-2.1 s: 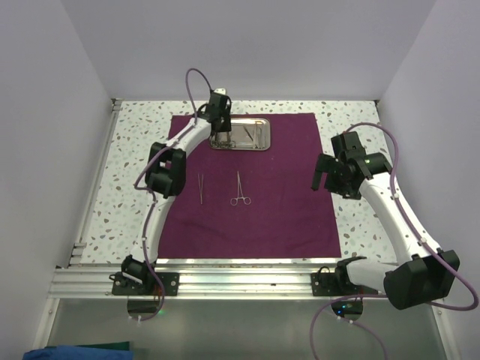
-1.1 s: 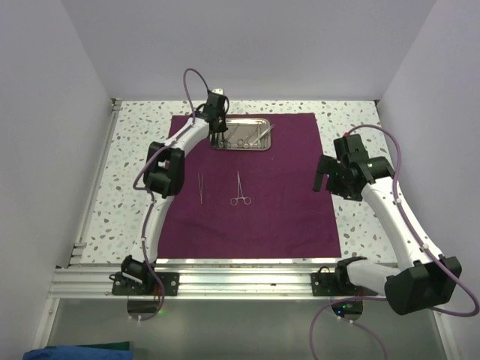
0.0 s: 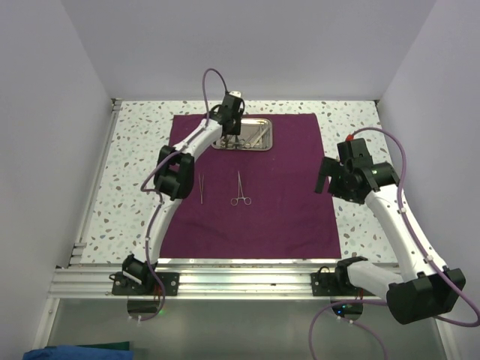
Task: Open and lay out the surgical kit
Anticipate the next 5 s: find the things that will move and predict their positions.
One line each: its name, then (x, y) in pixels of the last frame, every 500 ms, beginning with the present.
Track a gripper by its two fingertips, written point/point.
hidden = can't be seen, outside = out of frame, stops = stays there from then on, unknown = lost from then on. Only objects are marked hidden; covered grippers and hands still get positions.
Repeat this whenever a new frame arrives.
steel surgical scissors: (230, 136) (228, 135) (226, 135) (225, 135) (224, 135) (223, 139) (222, 137) (236, 180) (231, 194) stops
robot's left gripper: (226, 131)/(235, 132) (219, 127)/(229, 128) (216, 125)/(226, 125) (219, 123)/(225, 122) (221, 124)/(222, 124) (222, 126)/(223, 126) (223, 121)/(224, 121) (236, 161)/(237, 161) (229, 172)/(238, 172) (242, 123)/(251, 123) (248, 133)/(254, 134)
robot's right gripper: (318, 191)/(345, 199) (318, 192)/(345, 200) (317, 193)/(343, 200) (317, 194)/(343, 201) (317, 193)/(343, 200) (317, 192)/(343, 199) (317, 195)/(343, 202) (316, 200)/(342, 208) (319, 209)/(345, 217) (320, 203)/(346, 213) (321, 197)/(347, 206)

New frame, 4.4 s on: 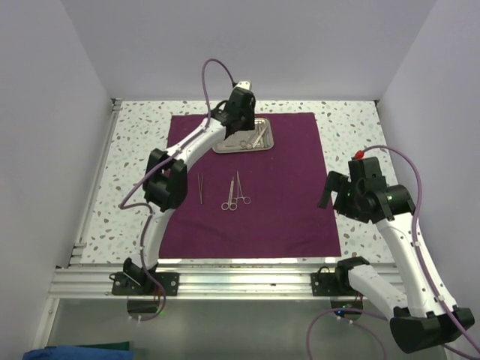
steel surgical scissors: (250, 138) (250, 138) (247, 139) (227, 141) (220, 142) (220, 141) (219, 141) (218, 140) (220, 140) (220, 133) (224, 170)
robot's left gripper: (243, 123)/(252, 123) (247, 133)/(253, 133) (248, 135)/(255, 136) (230, 138)/(232, 139) (211, 139)/(222, 140) (215, 132)/(228, 133) (215, 127)/(222, 127) (216, 127)/(217, 127) (222, 126)/(222, 126) (222, 117)/(222, 117) (224, 147)/(225, 147)
robot's right gripper: (319, 205)/(345, 214) (321, 197)/(348, 206) (321, 196)/(348, 205) (321, 197)/(348, 206) (316, 197)/(343, 205) (318, 197)/(345, 205) (317, 198)/(343, 206) (315, 197)/(342, 204) (315, 196)/(341, 203) (315, 194)/(341, 201) (315, 198)/(341, 206)

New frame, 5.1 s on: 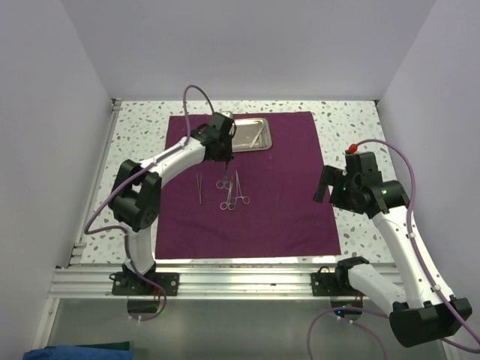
steel surgical scissors: (224, 175) (223, 186) stops
steel tweezers: (257, 136) (257, 136) (257, 136) (257, 136) (255, 135) (253, 134) (247, 134) (226, 142) (202, 171) (193, 192) (191, 190)
robot's left gripper: (227, 158)/(228, 158) (227, 159)/(233, 159) (249, 124)/(256, 125) (254, 135)/(259, 136) (253, 136)/(257, 137) (247, 135)/(248, 136) (246, 136)/(246, 136) (223, 140)/(223, 140) (199, 179)/(199, 179) (190, 192)/(201, 192) (192, 162)/(210, 161)
robot's right gripper: (315, 198)/(340, 206) (316, 203)/(342, 211) (318, 199)/(344, 207) (318, 194)/(345, 201) (317, 194)/(344, 200) (318, 193)/(345, 200) (318, 192)/(345, 199) (314, 189)/(340, 197) (304, 181)/(330, 188) (300, 166)/(325, 173) (276, 128)/(296, 133)

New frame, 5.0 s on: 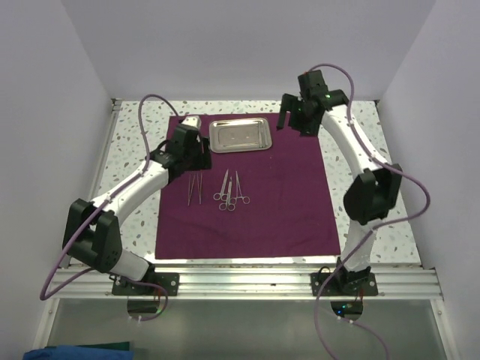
steel scalpel handle: (263, 134) (263, 134) (263, 134) (263, 134) (261, 131) (252, 120) (240, 117) (232, 113) (228, 130) (226, 154) (226, 154)
steel scalpel handle: (259, 134) (259, 134) (259, 134) (259, 134) (258, 131) (250, 120) (237, 115) (232, 112) (231, 116) (233, 121) hidden
robot's left gripper: (192, 163)/(210, 162) (187, 171)/(205, 170) (178, 185)/(196, 184) (174, 192)/(193, 190) (175, 194)/(193, 193) (179, 189)/(196, 187) (178, 182)/(196, 181) (175, 184)/(193, 182) (187, 170)/(209, 168) (202, 148)/(223, 146) (201, 149)/(221, 151)
robot's right gripper: (278, 129)/(299, 135) (259, 130)/(271, 132) (254, 138)/(264, 139) (258, 135)/(266, 136) (263, 135)/(263, 135) (252, 122)/(252, 122) (235, 131)/(235, 131) (231, 129)/(231, 129) (233, 109)/(234, 110) (240, 120)/(241, 123) (257, 147)/(259, 151)

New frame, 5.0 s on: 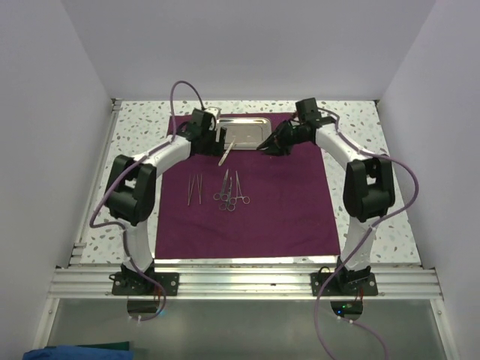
steel scalpel handle: hidden (210, 152) (210, 152) (210, 152) (210, 152) (208, 151) (208, 160) (207, 154) (196, 186) (202, 207) (202, 207)
robot's left gripper: (202, 149)/(221, 152) (210, 134)/(225, 143) (197, 138)/(210, 145) (206, 146)/(216, 152) (207, 148)/(218, 155) (208, 149)/(212, 151) (212, 158)/(212, 158) (211, 151)/(211, 151) (194, 187)/(198, 187) (196, 158)/(212, 159) (219, 135)/(232, 137)
robot's right gripper: (259, 149)/(262, 153) (276, 167)/(279, 171) (280, 171)/(283, 175) (285, 174)/(288, 177) (288, 176)/(291, 180) (287, 180)/(289, 182) (287, 184)/(289, 187) (289, 193)/(291, 195) (290, 198)/(292, 201) (291, 203)/(293, 205) (295, 205)/(297, 207)

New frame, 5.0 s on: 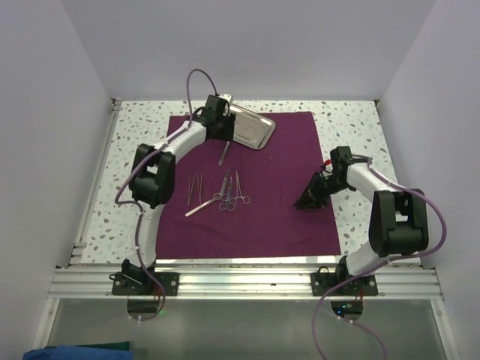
steel scalpel handle: (224, 151) (224, 149) (225, 144) (226, 139) (261, 166) (281, 191) (285, 200) stops
robot's left gripper: (219, 135)/(232, 136) (224, 138)/(234, 140) (226, 143)/(230, 144) (230, 133)/(230, 133) (261, 150)/(261, 150) (282, 186)/(288, 186) (279, 180)/(290, 180) (222, 179)/(231, 182) (216, 194)/(223, 199) (210, 191)/(216, 196) (212, 194)/(216, 197)
robot's right gripper: (295, 206)/(297, 208) (296, 204)/(298, 206) (297, 204)/(299, 206) (298, 203)/(299, 205) (318, 190)/(319, 191) (310, 218)/(328, 232) (310, 231)/(329, 245) (312, 207)/(332, 222) stops

